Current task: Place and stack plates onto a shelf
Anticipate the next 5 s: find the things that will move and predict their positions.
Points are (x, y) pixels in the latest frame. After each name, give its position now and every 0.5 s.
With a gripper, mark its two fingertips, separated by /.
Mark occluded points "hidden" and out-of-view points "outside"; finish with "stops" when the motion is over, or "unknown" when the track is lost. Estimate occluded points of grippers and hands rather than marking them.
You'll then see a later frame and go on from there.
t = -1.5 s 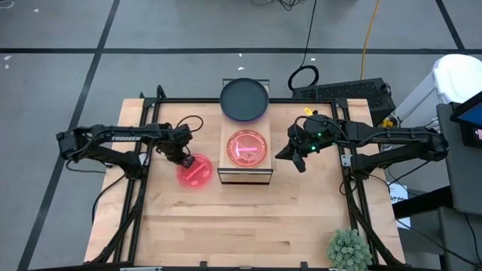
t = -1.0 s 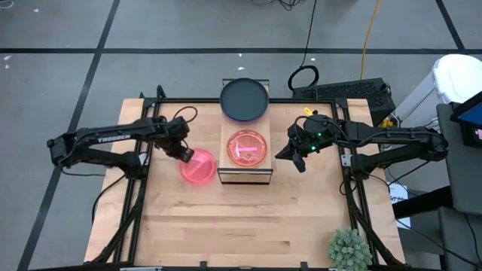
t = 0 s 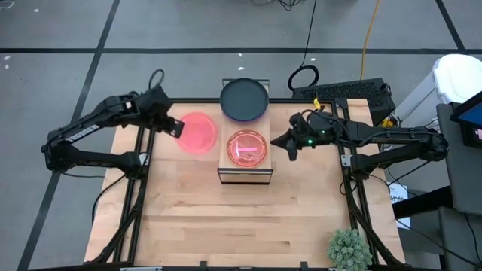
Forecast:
translucent pink plate: (197, 132) (219, 113) (242, 93) (249, 94) (249, 96) (249, 96) (249, 97) (250, 98) (255, 97) (259, 102) (261, 112)
robot's left gripper: (179, 127)/(179, 127) (198, 97)/(198, 97) (226, 89)/(226, 89) (230, 95)/(230, 95) (229, 95)/(229, 95) (229, 95)/(229, 95) (230, 98)/(230, 98) (232, 100)/(236, 103) (220, 92)/(229, 97) (202, 85)/(212, 90) (206, 91)/(214, 98)
robot's right gripper: (271, 142)/(271, 142) (270, 118)/(271, 116) (276, 101)/(281, 95) (278, 96)/(283, 93) (270, 103)/(273, 100) (268, 104)/(269, 103) (269, 103)/(269, 103) (270, 101)/(270, 101) (272, 101)/(272, 101) (281, 104)/(281, 104) (278, 120)/(278, 120)

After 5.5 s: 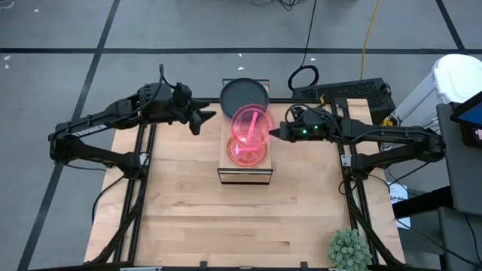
translucent pink plate: (252, 125) (244, 133) (244, 136) (246, 142) (245, 145) stops
robot's left gripper: (210, 104)/(216, 112) (215, 117)/(216, 121) (214, 118)/(216, 121) (214, 118)/(216, 121) (214, 118)/(216, 121) (213, 119)/(215, 122) (213, 120)/(214, 122) (213, 120)/(214, 122) (213, 120)/(214, 123) (217, 125)/(217, 126) (216, 134)/(216, 134)
robot's right gripper: (270, 132)/(270, 132) (262, 139)/(262, 139) (262, 142)/(262, 142) (264, 148)/(264, 148) (262, 150)/(262, 150) (261, 148)/(262, 149) (261, 147)/(263, 148) (265, 147)/(266, 148) (269, 143)/(270, 142) (268, 137)/(268, 137) (268, 138)/(268, 138)

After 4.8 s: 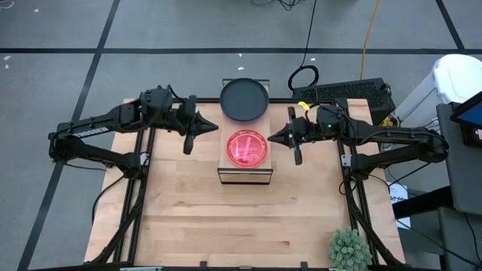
robot's left gripper: (218, 128)/(218, 128) (208, 132)/(208, 132) (208, 139)/(208, 139) (207, 150)/(207, 150) (206, 150)/(206, 150) (205, 151)/(205, 151) (203, 160)/(203, 160) (203, 158)/(203, 159) (202, 156)/(202, 156) (199, 153)/(199, 153) (198, 157)/(198, 157)
robot's right gripper: (268, 138)/(268, 138) (268, 138)/(268, 138) (271, 141)/(271, 141) (279, 151)/(279, 151) (282, 150)/(282, 150) (282, 150)/(282, 150) (282, 153)/(282, 153) (283, 157)/(283, 157) (288, 155)/(288, 155) stops

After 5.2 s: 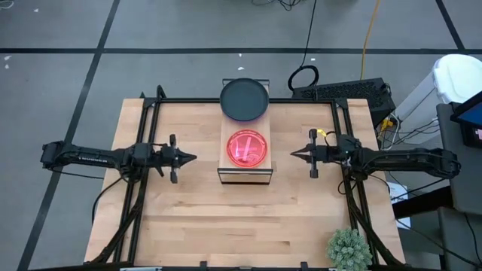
robot's right gripper: (291, 155)/(291, 155) (295, 155)/(295, 155) (298, 161)/(298, 161) (299, 166)/(299, 166) (302, 165)/(302, 165) (302, 167)/(302, 167) (301, 161)/(301, 161) stops

